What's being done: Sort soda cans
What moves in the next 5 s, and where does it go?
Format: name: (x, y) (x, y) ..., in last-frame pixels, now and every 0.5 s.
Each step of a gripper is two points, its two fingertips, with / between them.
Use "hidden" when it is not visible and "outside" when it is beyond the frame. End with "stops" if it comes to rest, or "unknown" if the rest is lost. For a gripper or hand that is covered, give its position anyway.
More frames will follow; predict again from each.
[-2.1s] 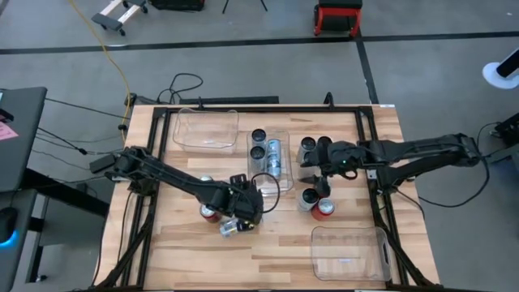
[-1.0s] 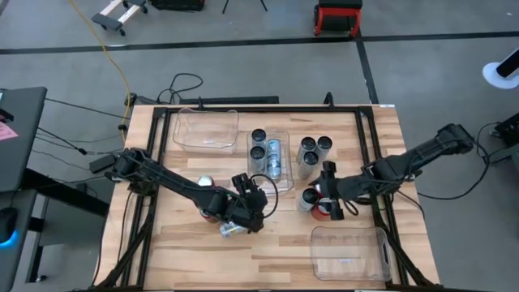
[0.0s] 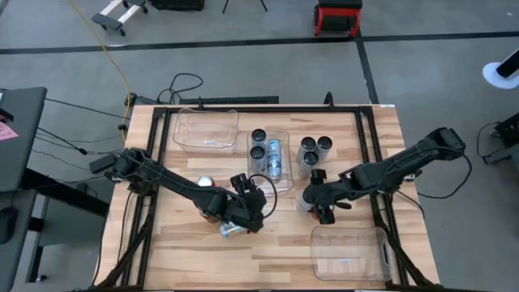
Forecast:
slim silver can with black top: (307, 200) (294, 195) (281, 189) (269, 181) (261, 176) stops
robot's left gripper: (257, 188)/(263, 204) (247, 188)/(254, 204) (230, 185)/(240, 200) (223, 189)/(234, 203) (217, 188)/(228, 202) (215, 188)/(226, 201) (215, 188)/(226, 201) (215, 186)/(226, 200) (216, 181)/(227, 194) stops
robot's right gripper: (307, 212)/(304, 192) (299, 207)/(296, 192) (276, 182)/(274, 166) (259, 185)/(257, 171) (260, 187)/(256, 167) (274, 160)/(273, 139) (276, 152)/(276, 142) (272, 145)/(272, 143) (271, 139)/(271, 139) (272, 138)/(272, 138) (278, 149)/(278, 149)

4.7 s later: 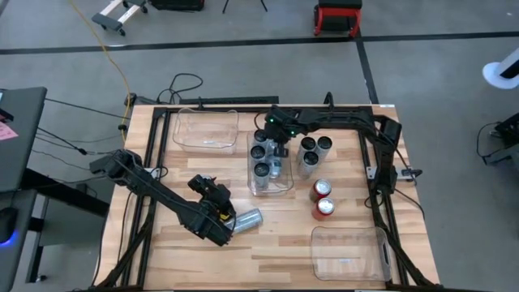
slim silver can with blue label: (275, 158) (279, 170) (279, 170) (281, 172) (280, 173) (278, 173) (278, 175) (278, 176) stops
robot's right gripper: (276, 143)/(276, 143) (275, 145)/(275, 145) (277, 147)/(277, 147) (282, 150)/(282, 150) (281, 153)/(281, 153) (279, 151)/(279, 151) (278, 154)/(278, 154) (281, 158)/(281, 158) (278, 150)/(278, 150) (278, 154)/(278, 154) (280, 159)/(280, 159)

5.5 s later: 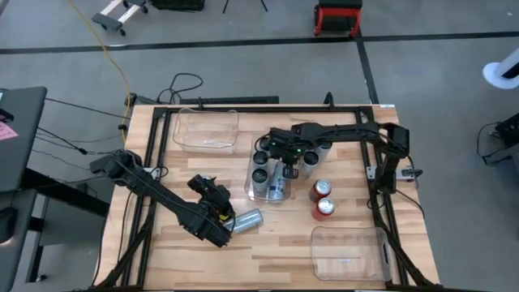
robot's right gripper: (284, 162)/(284, 162) (281, 163)/(281, 163) (282, 165)/(280, 158) (285, 184)/(276, 172) (287, 180)/(276, 169) (285, 180)/(273, 171) (283, 186)/(272, 176) (276, 178)/(269, 163) (261, 140)/(265, 127) (252, 145)/(255, 131) (250, 143)/(257, 126)

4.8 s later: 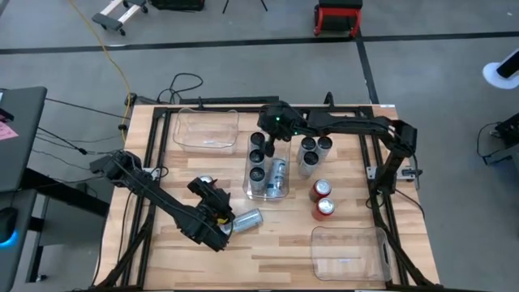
slim silver can with black top: (257, 147) (255, 148) (258, 147) (257, 146) (259, 145) (262, 142) (274, 146) (288, 165) (291, 184) (295, 203) (296, 205)
robot's right gripper: (252, 144)/(258, 126) (250, 144)/(257, 128) (251, 142)/(257, 124) (250, 145)/(258, 128) (255, 143)/(263, 128) (257, 140)/(261, 130) (273, 141)/(276, 128) (291, 182)/(291, 167) (285, 218)/(283, 204) (288, 217)/(287, 203) (301, 200)/(302, 186)

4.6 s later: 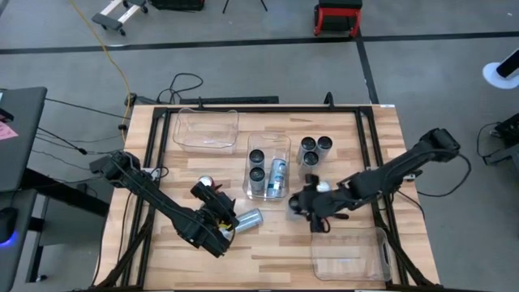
robot's left gripper: (222, 185)/(234, 199) (222, 185)/(234, 198) (223, 184)/(234, 198) (220, 180)/(231, 193) (206, 162)/(216, 175) (221, 146)/(226, 161) (224, 151)/(228, 165) (219, 154)/(222, 168) (219, 154)/(222, 169) (219, 153)/(221, 168) (222, 147)/(225, 162)
robot's right gripper: (294, 213)/(293, 199) (302, 201)/(303, 185) (302, 204)/(303, 181) (283, 180)/(286, 155) (271, 158)/(274, 137) (272, 161)/(273, 142) (250, 153)/(254, 136) (247, 158)/(253, 140) (251, 162)/(259, 145) (254, 159)/(261, 146) (261, 151)/(267, 140)

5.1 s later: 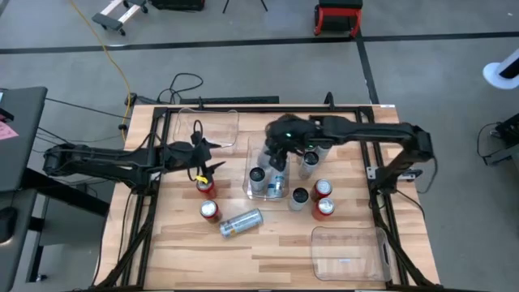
slim silver can with black top: (257, 180) (254, 187) (256, 183) (260, 182) (259, 182) (259, 182) (259, 182) (260, 181) (269, 172) (305, 153) (334, 154)
slim silver can with black top: (267, 155) (276, 197) (280, 215) hidden hidden (277, 221) stops
robot's right gripper: (265, 154)/(270, 142) (276, 196)/(278, 180) (274, 220)/(275, 205) (271, 224)/(273, 209) (271, 231)/(274, 207) (261, 209)/(264, 184) (252, 186)/(258, 166) (256, 182)/(262, 165) (261, 170)/(265, 158) (310, 150)/(317, 139) (336, 150)/(346, 140)

